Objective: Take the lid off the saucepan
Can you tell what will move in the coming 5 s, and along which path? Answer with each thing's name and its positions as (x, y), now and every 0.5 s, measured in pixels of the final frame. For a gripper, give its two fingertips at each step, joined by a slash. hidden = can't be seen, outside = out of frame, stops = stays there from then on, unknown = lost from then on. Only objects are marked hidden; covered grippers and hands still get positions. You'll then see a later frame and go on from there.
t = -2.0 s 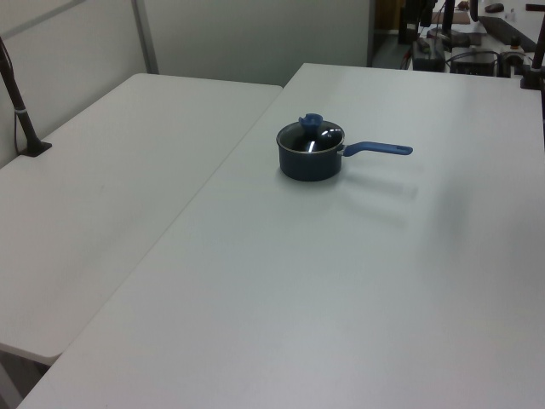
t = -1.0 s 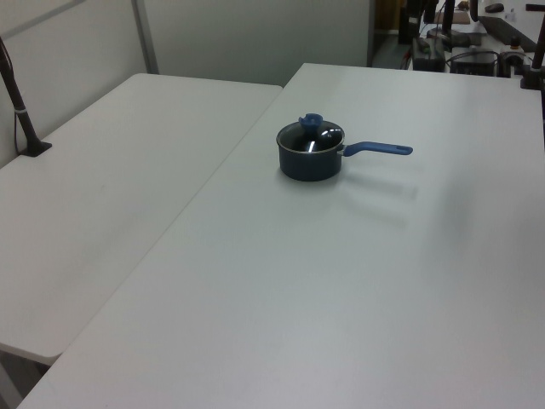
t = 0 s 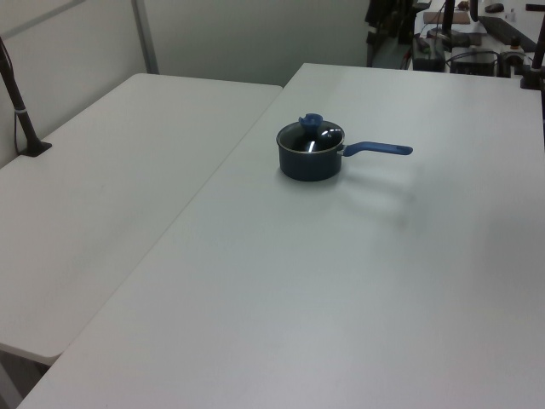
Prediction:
gripper: (391, 38)/(371, 45) (349, 77)/(324, 84) (337, 102)/(310, 113) (337, 104)/(309, 116) (335, 116)/(308, 129) (332, 110)/(305, 123) (329, 99)/(301, 111) (326, 118)/(298, 130) (322, 123)/(302, 133) (323, 121)/(301, 132) (321, 117)/(298, 127)

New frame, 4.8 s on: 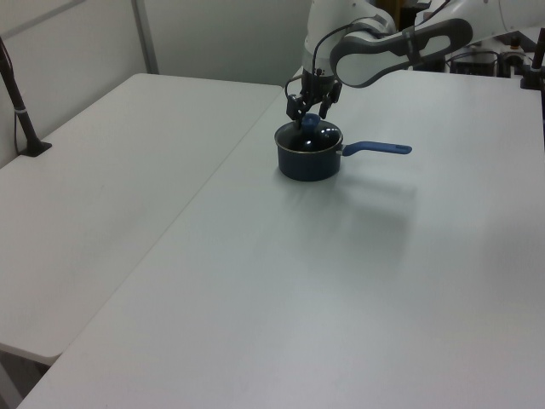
glass lid with blue knob: (308, 135) (309, 134) (310, 133) (313, 123) (329, 108) (361, 104) (399, 128) (414, 159) (412, 186) (396, 206) (383, 216)
gripper: (321, 118)/(298, 128) (320, 118)/(298, 126) (319, 118)/(299, 126) (318, 103)/(298, 110) (335, 90)/(315, 96) (371, 82)/(352, 88) (404, 104)/(388, 113) (418, 135)/(405, 147) (416, 164)/(405, 177) (396, 190)/(384, 203) (387, 199)/(374, 212)

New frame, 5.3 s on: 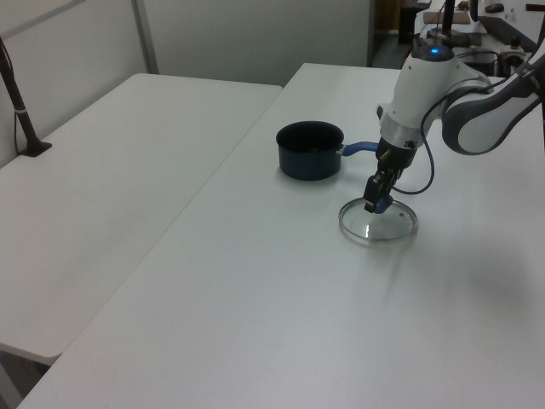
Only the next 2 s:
gripper: (382, 199)/(369, 212) (380, 199)/(367, 212) (380, 198)/(363, 215) (392, 164)/(371, 183) (425, 74)/(414, 88)

